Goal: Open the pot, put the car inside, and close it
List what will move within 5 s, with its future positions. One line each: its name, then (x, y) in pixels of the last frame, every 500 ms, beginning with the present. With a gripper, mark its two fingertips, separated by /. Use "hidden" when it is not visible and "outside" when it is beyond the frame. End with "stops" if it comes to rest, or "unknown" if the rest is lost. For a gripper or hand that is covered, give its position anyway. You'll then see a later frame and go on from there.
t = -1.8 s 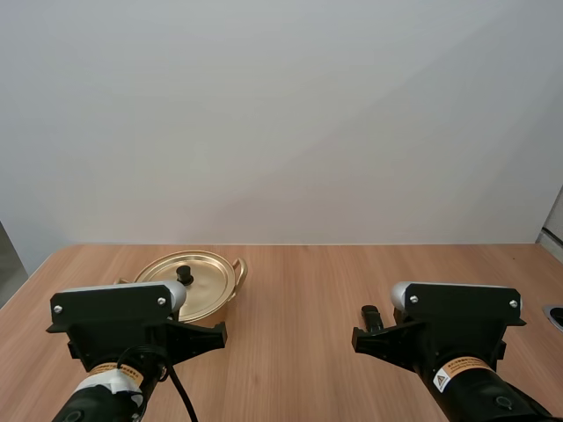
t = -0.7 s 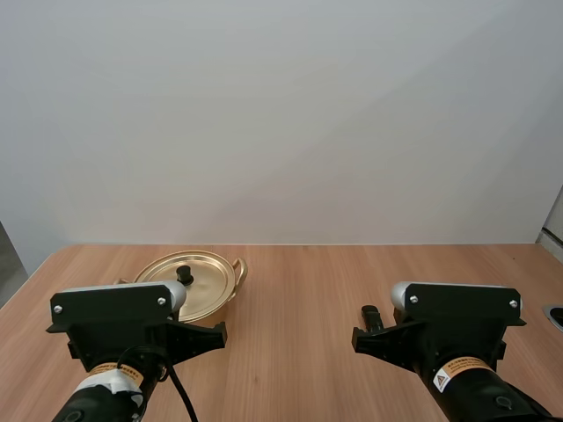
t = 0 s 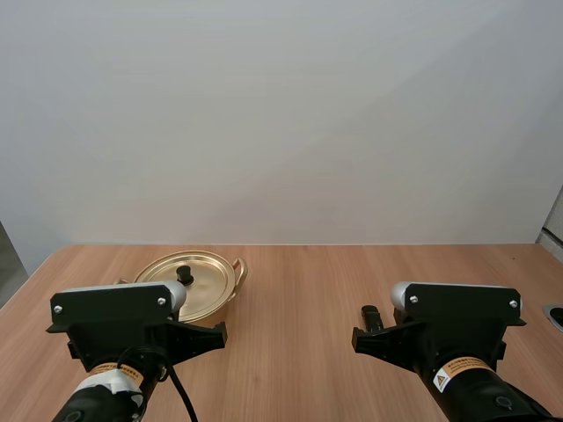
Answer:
gold pot lid with black knob: (183, 286) (183, 286) (183, 286) (183, 286) (183, 286) (183, 286) (183, 286) (183, 286) (183, 286) (184, 271) (187, 246)
robot's left gripper: (174, 300)/(174, 300) (174, 300)/(174, 300) (172, 290)/(172, 290) (145, 196)/(145, 196) (127, 184)/(127, 184) (145, 219)/(145, 219) (175, 237)/(175, 237) (175, 245)/(181, 247) (166, 249)/(199, 259) (168, 268)/(198, 278) (176, 270)/(190, 275)
robot's right gripper: (401, 308)/(401, 308) (401, 308)/(401, 308) (403, 308)/(403, 308) (415, 264)/(415, 264) (464, 195)/(464, 195) (430, 253)/(430, 253) (424, 253)/(424, 253) stops

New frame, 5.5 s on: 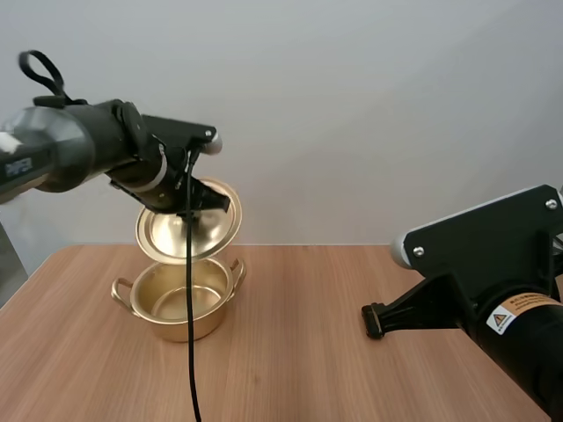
gold pot lid with black knob: (189, 221) (167, 138) (144, 55) (125, 4) (110, 2) (95, 0) (83, 0) (77, 0) hidden hidden hidden
black toy car: (373, 322) (373, 322) (373, 322) (373, 322) (373, 322) (373, 322) (373, 313) (359, 297) (294, 272) (228, 248) (176, 237)
robot's left gripper: (181, 207)/(197, 211) (166, 115)/(188, 118) outside outside outside outside outside outside outside outside outside
robot's right gripper: (425, 254)/(425, 254) (405, 252)/(405, 252) (384, 249)/(384, 249) (361, 286)/(392, 277) (355, 300)/(390, 292) (353, 313)/(386, 306) (361, 319)/(379, 315) (356, 280)/(373, 276) (316, 212)/(333, 207) (203, 202)/(218, 194) (173, 238)/(187, 229)

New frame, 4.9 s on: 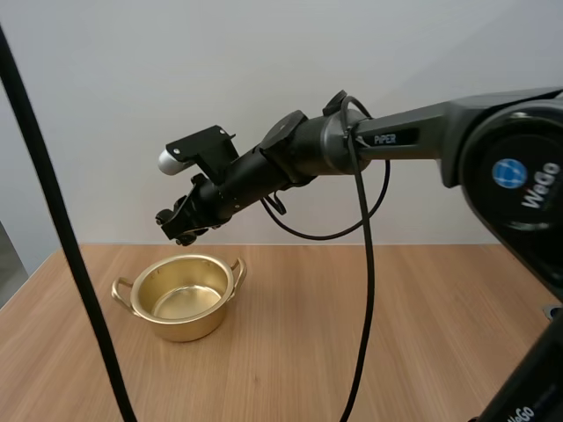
gold pot lid with black knob: hidden hidden hidden hidden hidden hidden hidden (171, 244) (176, 269) (180, 288) (180, 288)
black toy car: (176, 229) (174, 271) (174, 304) (180, 300) (180, 300) (180, 300) (180, 300) (180, 300) hidden hidden hidden
robot's left gripper: outside outside outside outside outside outside (137, 156)/(161, 164) (164, 237)/(181, 242) (170, 265)/(185, 270) (169, 262)/(200, 272) (144, 173)/(192, 181)
robot's right gripper: (171, 227)/(185, 217) (169, 289)/(180, 277) (174, 306)/(181, 290) (168, 301)/(184, 271) (183, 210)/(207, 183) (314, 109)/(320, 105) (381, 45)/(381, 44) (407, 42)/(407, 42) (408, 43)/(408, 43) (408, 48)/(408, 48) (405, 58)/(405, 58)

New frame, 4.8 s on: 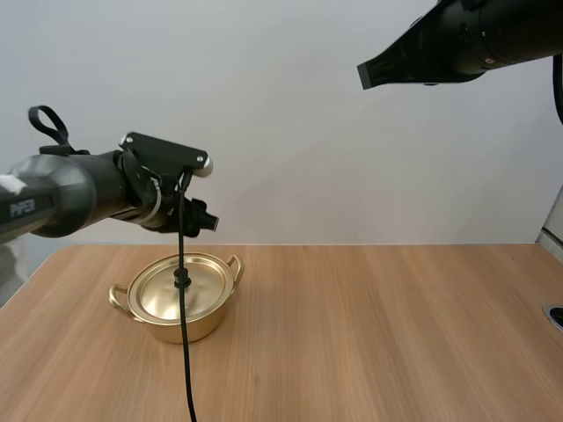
robot's left gripper: (155, 209)/(197, 220) (141, 182)/(194, 185) (144, 252)/(196, 255) (161, 246)/(162, 246) (167, 255)/(167, 255) (167, 293)/(167, 293) (166, 291)/(166, 290) (166, 291)/(166, 290) (163, 297)/(163, 297) (156, 298)/(156, 298) (156, 298)/(156, 298)
robot's right gripper: (407, 56)/(407, 56) (409, 46)/(409, 46) (440, 62)/(440, 62) (443, 152)/(443, 152) (415, 255)/(415, 255) (402, 300)/(402, 300) (396, 307)/(396, 307) stops

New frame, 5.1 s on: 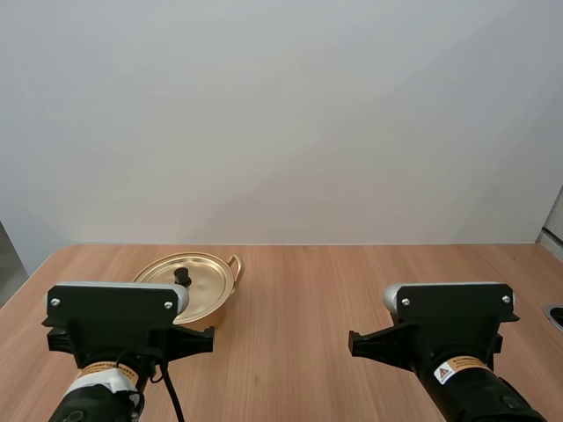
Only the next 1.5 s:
robot's left gripper: (156, 298)/(156, 298) (156, 298)/(156, 298) (158, 298)/(158, 298) (168, 298)/(168, 298)

